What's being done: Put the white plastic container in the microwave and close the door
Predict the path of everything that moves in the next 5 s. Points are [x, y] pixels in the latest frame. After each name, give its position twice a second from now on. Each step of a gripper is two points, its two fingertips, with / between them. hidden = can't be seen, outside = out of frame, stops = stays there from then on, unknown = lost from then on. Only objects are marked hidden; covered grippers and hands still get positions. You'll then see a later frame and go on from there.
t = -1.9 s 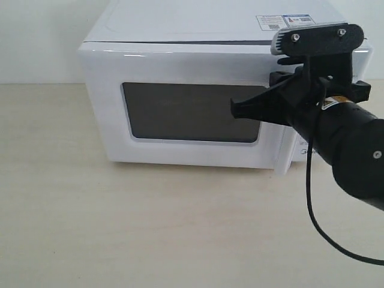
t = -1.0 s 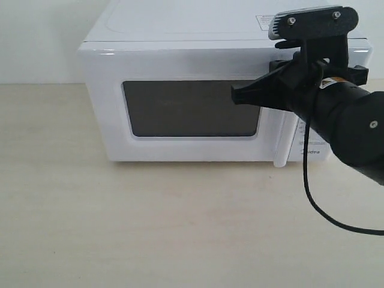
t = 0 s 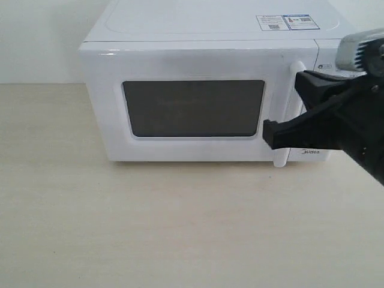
robot's right gripper: [302, 73]/[302, 73] [312, 64]/[312, 64] [314, 63]/[314, 63] outside outside outside outside outside outside outside outside

